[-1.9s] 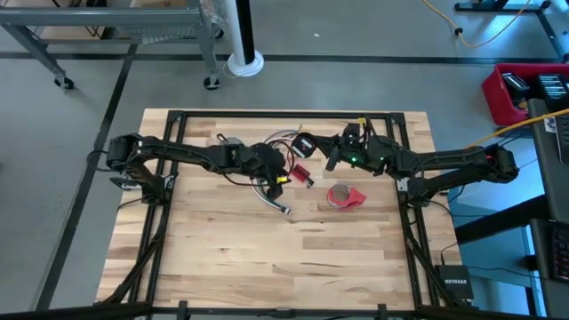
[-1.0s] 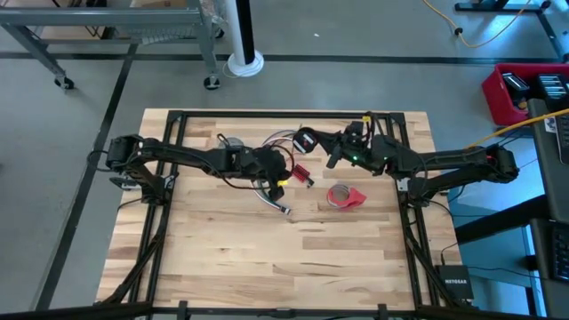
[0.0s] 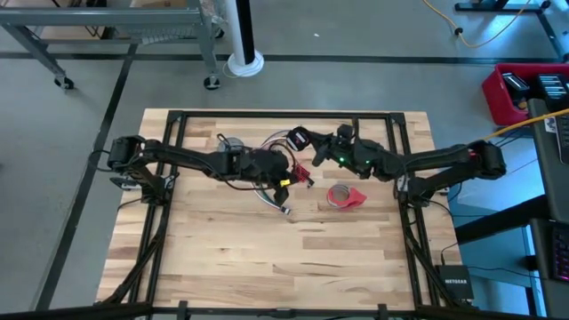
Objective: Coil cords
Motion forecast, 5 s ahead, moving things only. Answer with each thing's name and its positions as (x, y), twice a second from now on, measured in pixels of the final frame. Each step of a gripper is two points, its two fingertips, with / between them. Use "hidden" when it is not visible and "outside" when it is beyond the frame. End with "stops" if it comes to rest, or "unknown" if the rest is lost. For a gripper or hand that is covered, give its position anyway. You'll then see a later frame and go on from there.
black spool of red wire: (298, 139) (294, 140) (293, 145) (294, 156) (298, 165) (303, 171) (308, 176) (310, 174) (311, 170) (311, 167) (311, 163)
red wire: (294, 160) (296, 163) (298, 168) (299, 176) (297, 181) (294, 182) (297, 180) (296, 178) (294, 178) (294, 180) (297, 184)
robot's left gripper: (299, 180)/(299, 180) (307, 183)/(307, 183) (311, 176)/(311, 176) (307, 176)/(307, 176) (305, 178)/(305, 178) (300, 177)/(300, 177) (302, 172)/(302, 172) (300, 170)/(300, 170) (297, 170)/(297, 171) (299, 177)/(299, 178) (299, 183)/(299, 184)
robot's right gripper: (307, 131)/(307, 131) (302, 132)/(302, 132) (299, 139)/(299, 139) (298, 151)/(298, 151) (301, 158)/(301, 158) (309, 163)/(309, 163) (311, 168)/(311, 168) (314, 166)/(314, 166) (318, 162)/(318, 162) (316, 157)/(316, 157) (315, 156)/(315, 156)

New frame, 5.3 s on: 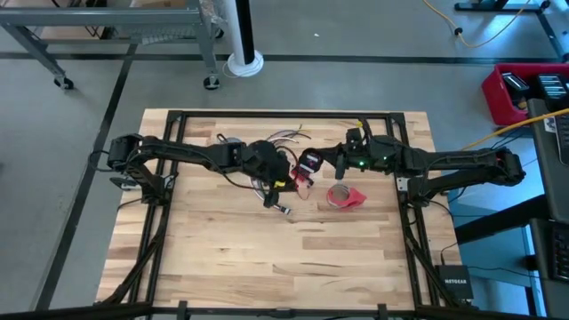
black spool of red wire: (310, 161) (310, 160) (310, 159) (312, 159) (313, 157) (313, 153) (312, 146) (302, 142) (297, 143) (292, 145) (289, 153)
red wire: (299, 186) (300, 186) (302, 186) (302, 186) (301, 184) (300, 181) (300, 178) (304, 178) (307, 182) (311, 185) (315, 192)
robot's left gripper: (298, 186)/(297, 189) (295, 184)/(295, 192) (291, 177)/(291, 185) (288, 177)/(289, 181) (292, 176)/(293, 179) (291, 174)/(292, 178) (293, 176)/(293, 176) (295, 175)/(295, 176) (300, 179)/(300, 179) (305, 183)/(305, 183) (307, 187)/(307, 187)
robot's right gripper: (315, 152)/(315, 152) (315, 151)/(315, 151) (316, 150)/(316, 150) (318, 148)/(318, 148) (319, 147)/(319, 147) (320, 144)/(320, 144) (323, 134)/(323, 134) (308, 132)/(308, 132) (306, 129)/(306, 129) (299, 136)/(299, 136) (297, 146)/(297, 146)

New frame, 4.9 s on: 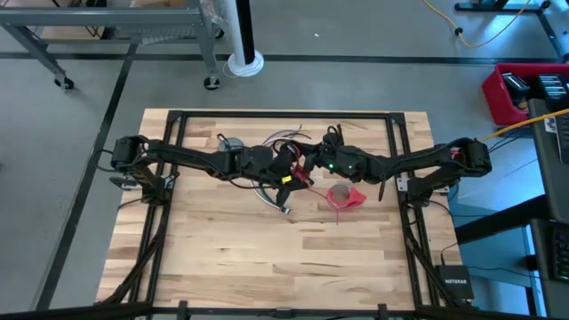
black spool of red wire: (290, 150) (287, 162) (289, 176) (292, 185) (292, 186) (293, 187) (294, 186) (296, 179) (297, 171) (301, 166) (308, 166)
red wire: (315, 190) (316, 198) (314, 197) (313, 201) (305, 205) (296, 209) (289, 209) (285, 198) (281, 186) (279, 177) (283, 177)
robot's left gripper: (307, 187)/(307, 187) (306, 189)/(306, 189) (302, 185)/(302, 185) (298, 184)/(298, 184) (287, 185)/(287, 185) (284, 189)/(284, 189) (280, 193)/(280, 193) (281, 197)/(280, 201) (284, 196)/(282, 200) (282, 191)/(282, 194) (287, 184)/(287, 187)
robot's right gripper: (297, 144)/(297, 144) (295, 155)/(295, 155) (293, 169)/(293, 169) (294, 179)/(294, 179) (296, 176)/(296, 176) (296, 178)/(296, 178) (294, 177)/(294, 177) (293, 172)/(293, 172) (294, 162)/(294, 162) (306, 154)/(306, 154) (312, 156)/(312, 156)

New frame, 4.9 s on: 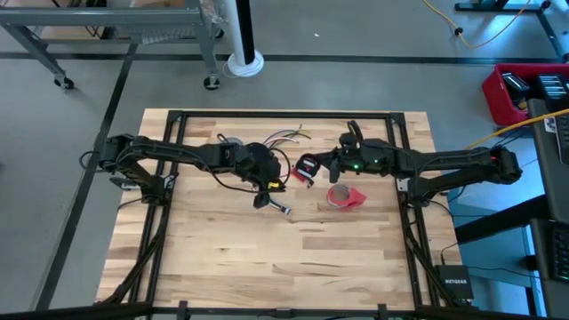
black spool of red wire: (308, 166) (308, 167) (309, 167) (309, 161) (302, 155) (294, 148) (290, 151) (289, 158) (290, 167) (293, 178) (296, 188)
red wire: (283, 177) (282, 176) (280, 176) (282, 174) (285, 175) (288, 177) (294, 177) (298, 182) (299, 184) (294, 188) (290, 192)
robot's left gripper: (285, 188)/(285, 191) (284, 175)/(284, 178) (276, 178)/(276, 181) (275, 183)/(275, 183) (286, 184)/(286, 184) (291, 188)/(291, 188) (299, 183)/(299, 183) (301, 183)/(301, 183) (303, 183)/(303, 183) (299, 180)/(299, 180) (293, 186)/(293, 186)
robot's right gripper: (312, 156)/(312, 156) (313, 157)/(313, 157) (313, 157)/(313, 157) (313, 154)/(313, 154) (310, 142)/(310, 142) (301, 141)/(301, 141) (297, 143)/(297, 143) (297, 148)/(297, 148) (297, 156)/(297, 156) (295, 171)/(295, 171) (297, 182)/(297, 182)

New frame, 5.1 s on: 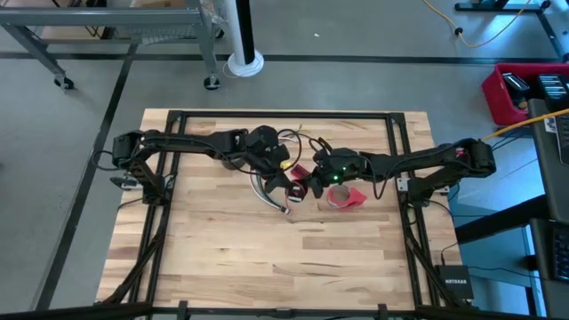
black spool of red wire: (296, 190) (298, 189) (298, 188) (297, 187) (295, 186) (293, 180) (293, 180) (293, 170) (292, 157) (297, 148) (299, 151)
red wire: (289, 193) (286, 194) (284, 194) (282, 194) (280, 193) (278, 185) (279, 182) (294, 172) (297, 160) (302, 151) (310, 156)
robot's left gripper: (292, 186)/(292, 186) (288, 188)/(288, 188) (287, 187)/(287, 187) (283, 186)/(283, 186) (284, 188)/(284, 188) (286, 195)/(285, 197) (283, 196)/(283, 196) (291, 190)/(291, 190) (294, 187)/(294, 187) (279, 191)/(279, 191) (278, 177)/(278, 177)
robot's right gripper: (297, 183)/(297, 183) (300, 180)/(300, 180) (300, 181)/(300, 181) (299, 181)/(299, 181) (297, 176)/(297, 176) (295, 169)/(295, 169) (295, 169)/(295, 169) (297, 157)/(297, 157) (298, 144)/(298, 144) (303, 138)/(303, 138) (309, 137)/(309, 137)

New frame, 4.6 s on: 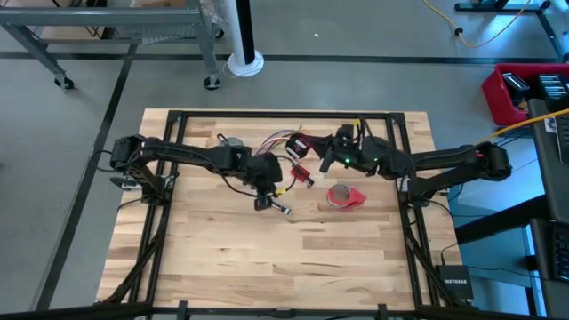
black spool of red wire: (298, 146) (299, 153) (301, 160) (302, 165) stops
red wire: (303, 149) (312, 157) (320, 165) (324, 169) (324, 170) (324, 170) (324, 170) (324, 170) (322, 171) (321, 170) (315, 162)
robot's left gripper: (276, 191)/(276, 191) (278, 170)/(278, 170) (273, 143)/(273, 143) (298, 139)/(300, 145) (310, 148)/(311, 158) (313, 151)/(313, 161) (322, 157)/(321, 167) (325, 156)/(325, 166) (328, 156)/(328, 166) (328, 159)/(328, 165) (320, 144)/(320, 145)
robot's right gripper: (305, 137)/(305, 137) (309, 139)/(309, 139) (307, 149)/(307, 149) (307, 156)/(307, 156) (308, 156)/(308, 156) (307, 155)/(307, 155) (307, 155)/(307, 155) (307, 155)/(307, 155) stops

